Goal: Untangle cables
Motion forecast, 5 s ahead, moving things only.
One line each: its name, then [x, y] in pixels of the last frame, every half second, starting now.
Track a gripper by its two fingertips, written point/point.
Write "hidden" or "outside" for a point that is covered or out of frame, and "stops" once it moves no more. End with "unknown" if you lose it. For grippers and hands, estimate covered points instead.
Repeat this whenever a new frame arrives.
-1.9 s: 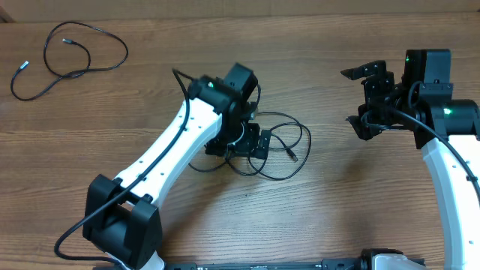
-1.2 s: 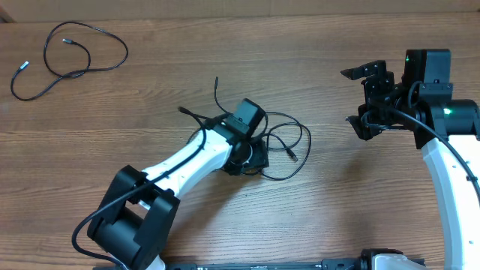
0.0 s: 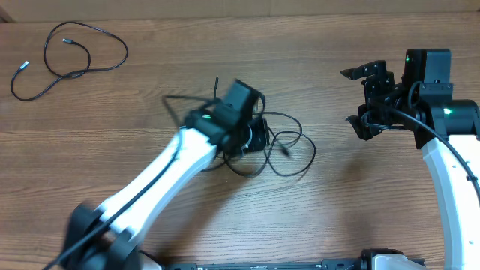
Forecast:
thick black USB cable: [273, 149] [271, 136] [257, 136] [245, 139] [234, 139] [229, 134] stops
robot's left gripper: [264, 139]/[265, 139] [256, 108]/[256, 108] [232, 107]/[233, 107] [213, 108]/[213, 108] [197, 103]/[197, 103] [183, 100]/[184, 100] [203, 99]/[204, 98] [206, 100]/[206, 100] [193, 102]/[193, 102] [193, 92]/[193, 91] [191, 96]/[191, 96]
robot's right gripper: [342, 76]/[349, 117] [342, 76]/[349, 117] [342, 76]/[349, 117] [343, 73]/[349, 114] [323, 109]/[334, 123] [303, 176]/[332, 157] [274, 168]/[298, 143] [266, 126]/[282, 114] [263, 123]/[263, 123] [252, 136]/[270, 117] [246, 118]/[246, 118]

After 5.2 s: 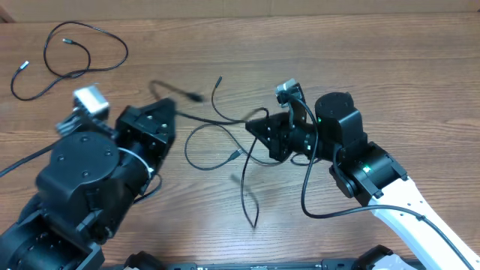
thick black USB cable: [223, 137] [217, 181] [229, 165] [237, 164] [234, 163] [236, 160] [239, 150] [204, 130] [163, 113] [131, 95] [135, 75]
robot's left gripper: [167, 101]/[168, 101] [141, 106]/[150, 97] [175, 117]/[188, 106] [209, 122]/[226, 110] [225, 126]/[241, 114] [236, 121]/[245, 115] [242, 117]/[242, 117] [190, 93]/[190, 92] [138, 55]/[138, 55] [80, 40]/[80, 40] outside
robot's right gripper: [248, 126]/[248, 126] [238, 142]/[238, 142] [231, 138]/[231, 138] [230, 149]/[230, 149] [229, 149]/[229, 149] [226, 155]/[226, 155] [226, 157]/[226, 153] [254, 129]/[263, 127] [287, 117]/[309, 134] [294, 113]/[319, 130] [295, 113]/[319, 130]

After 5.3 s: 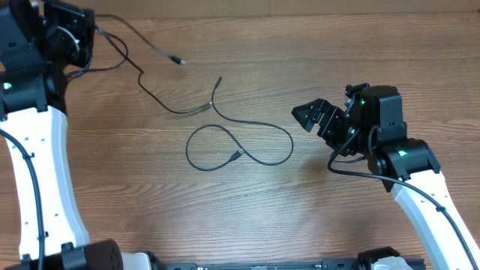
thick black USB cable: [137, 63] [114, 99] [90, 117] [85, 121] [83, 127] [78, 134] [78, 134] [78, 134] [78, 131] [71, 134] [65, 134]
robot's left gripper: [88, 16]/[88, 16] [63, 81]/[63, 81] outside/[0, 134] [17, 150]/[26, 130] [33, 169]/[47, 148] [6, 193]/[29, 165] [1, 185]/[24, 153] [19, 194]/[37, 167] [17, 165]/[17, 165] outside outside

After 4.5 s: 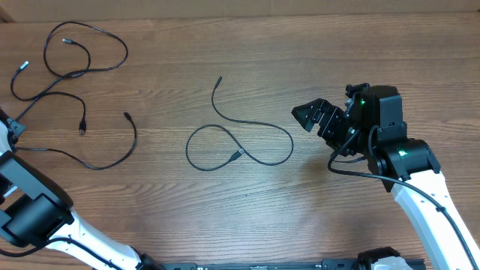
thick black USB cable: [71, 134] [65, 134] [64, 134] [64, 134] [64, 134] [64, 134] [64, 134] [63, 132] [62, 129] [61, 127] [60, 123]
robot's left gripper: outside outside outside/[0, 113] [51, 120]/[81, 102] [102, 127]/[129, 121] [118, 141]/[141, 138] [123, 141]/[137, 139] [129, 137]/[129, 137] [112, 103]/[112, 103] [103, 99]/[103, 98] [86, 93]/[87, 92]

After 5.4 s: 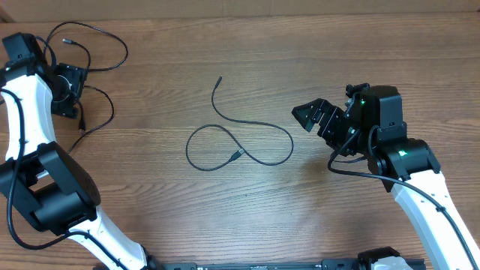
robot's left gripper: [76, 107]/[83, 80] [68, 113]/[80, 85] [44, 138]/[59, 113] [39, 175]/[52, 152] [27, 177]/[51, 147] [27, 118]/[47, 84] [148, 97]/[180, 84] [200, 98]/[230, 107] [208, 120]/[232, 111] [218, 127]/[235, 106] [211, 132]/[227, 113]

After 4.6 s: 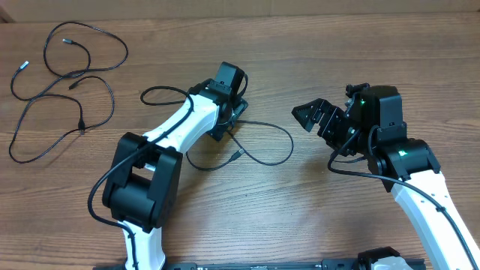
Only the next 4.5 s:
thin black USB cable: [235, 138] [235, 138] [234, 138] [231, 139] [208, 142] [177, 147] [171, 149] stops
robot's left gripper: [218, 128]/[234, 107] [210, 131]/[227, 113] [207, 131]/[226, 117] [212, 126]/[218, 123] [203, 128]/[203, 128] [106, 117]/[106, 117] [84, 125]/[91, 115] [125, 150]/[156, 128] [150, 147]/[174, 130] [154, 150]/[178, 137]

